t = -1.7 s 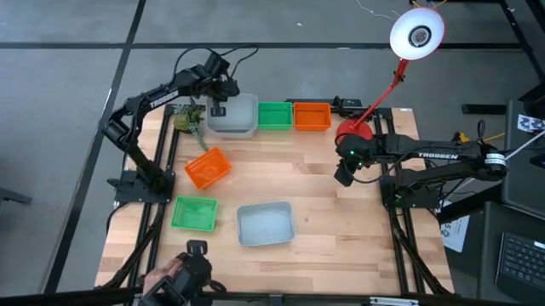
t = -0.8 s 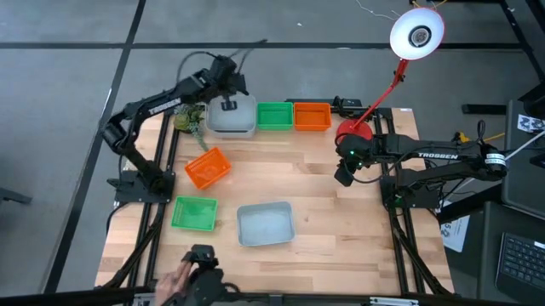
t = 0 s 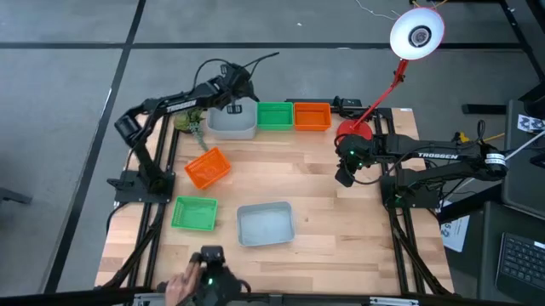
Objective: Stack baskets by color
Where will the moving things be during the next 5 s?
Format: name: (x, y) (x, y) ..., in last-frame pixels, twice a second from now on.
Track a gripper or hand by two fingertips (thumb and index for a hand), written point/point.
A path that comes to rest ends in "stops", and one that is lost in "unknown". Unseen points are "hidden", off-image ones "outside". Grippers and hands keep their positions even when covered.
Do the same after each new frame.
gray plastic basket: (266, 224) (266, 224) (266, 224) (266, 222) (258, 199) (237, 133) (232, 103) (229, 109) (231, 111) stops
hand on the left: (194, 279)/(197, 262) outside outside outside outside (173, 285)/(176, 271) (175, 274)/(180, 259) (175, 271)/(177, 258) (179, 271)/(183, 257) (183, 273)/(190, 259) (187, 278)/(191, 262)
robot's left gripper: (238, 83)/(238, 85) (250, 143)/(251, 146) (262, 189)/(262, 194) (263, 203)/(263, 209) (260, 188)/(260, 189) (228, 90)/(228, 90) (231, 84)/(231, 84) (230, 92)/(230, 92) (232, 95)/(232, 95) (234, 96)/(233, 99) (231, 84)/(231, 88)

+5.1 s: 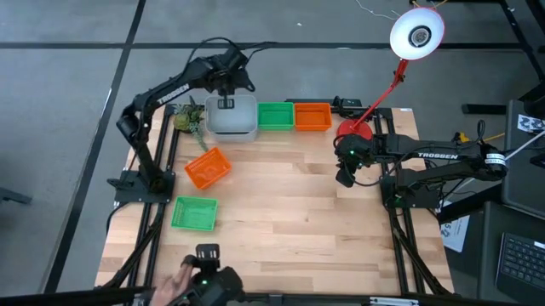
orange plastic basket: (208, 167) (208, 167) (208, 167) (208, 167) (208, 167) (208, 167) (208, 167) (215, 167) (252, 163) (268, 162) (268, 162)
robot's left gripper: (230, 82)/(231, 86) (234, 90)/(234, 92) (232, 89)/(233, 91) (243, 98)/(243, 100) (239, 140)/(239, 140) (235, 128)/(235, 129) (232, 133)/(232, 133) (216, 163)/(216, 163) (280, 163)/(280, 163) (218, 201)/(218, 201) (209, 216)/(209, 216)

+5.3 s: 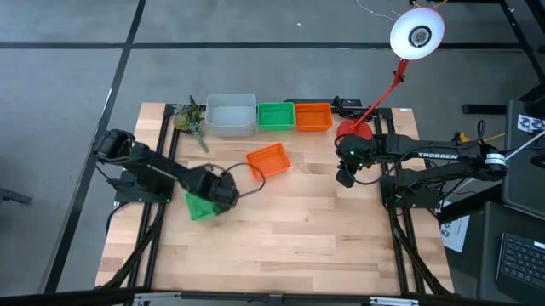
orange plastic basket: (268, 162) (281, 157) (282, 157) (282, 157) (282, 157) (282, 157) (282, 157) (282, 157) (282, 157) (282, 157) (293, 146)
green plastic basket: (207, 201) (242, 171) stops
robot's left gripper: (222, 188)/(222, 188) (262, 155)/(262, 155) (255, 164)/(255, 164) (230, 173)/(230, 173) (227, 172)/(227, 172) (221, 169)/(221, 169) stops
robot's right gripper: (338, 168)/(340, 164) (338, 168)/(340, 164) (337, 168)/(339, 163) (319, 158)/(321, 154) (317, 163)/(319, 159) (308, 155)/(310, 150) (308, 161)/(309, 157) (301, 161)/(303, 153) (291, 170)/(291, 160) (286, 175)/(286, 166) (297, 170)/(297, 170)

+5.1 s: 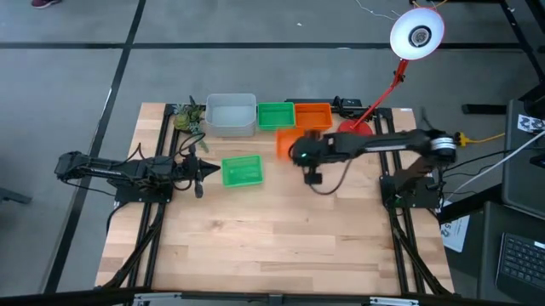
orange plastic basket: (295, 144) (317, 103) (313, 107) (313, 111) (313, 116) stops
green plastic basket: (242, 171) (242, 171) (242, 171) (242, 171) (242, 171) (242, 171) (242, 171) (242, 171) (246, 170) (264, 148) (278, 107)
robot's right gripper: (302, 159)/(302, 159) (319, 119)/(319, 119) (317, 120)/(317, 120) (318, 122)/(318, 120) (318, 124)/(318, 117) (290, 153)/(288, 146) (255, 177)/(253, 168) (244, 189)/(243, 181) (248, 186)/(247, 180) (274, 172)/(274, 172) (285, 123)/(285, 123)

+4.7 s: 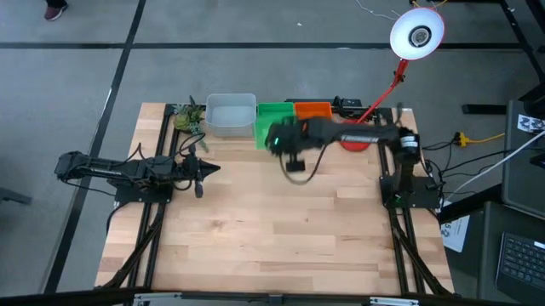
green plastic basket: (275, 133) (279, 106) (280, 104) (278, 105) (277, 111) stops
robot's left gripper: (220, 167)/(220, 167) (220, 167)/(220, 167) (220, 167)/(220, 167) (220, 167)/(220, 167) (220, 167)/(220, 167) (220, 167)/(220, 167) (220, 167)/(220, 167) (210, 144)/(210, 144) stops
robot's right gripper: (285, 149)/(285, 148) (293, 121)/(293, 121) (286, 120)/(286, 120) (282, 120)/(282, 120) (282, 120)/(282, 120) (281, 124)/(281, 120) (297, 142)/(298, 138) (321, 172)/(322, 169) (335, 175)/(335, 171) (343, 173)/(343, 169) (341, 175)/(341, 171)

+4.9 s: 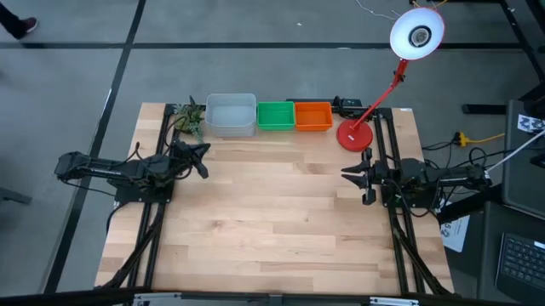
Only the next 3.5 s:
robot's left gripper: (210, 144)/(210, 144) (210, 144)/(210, 144) (210, 146)/(210, 146) (216, 179)/(216, 179) stops

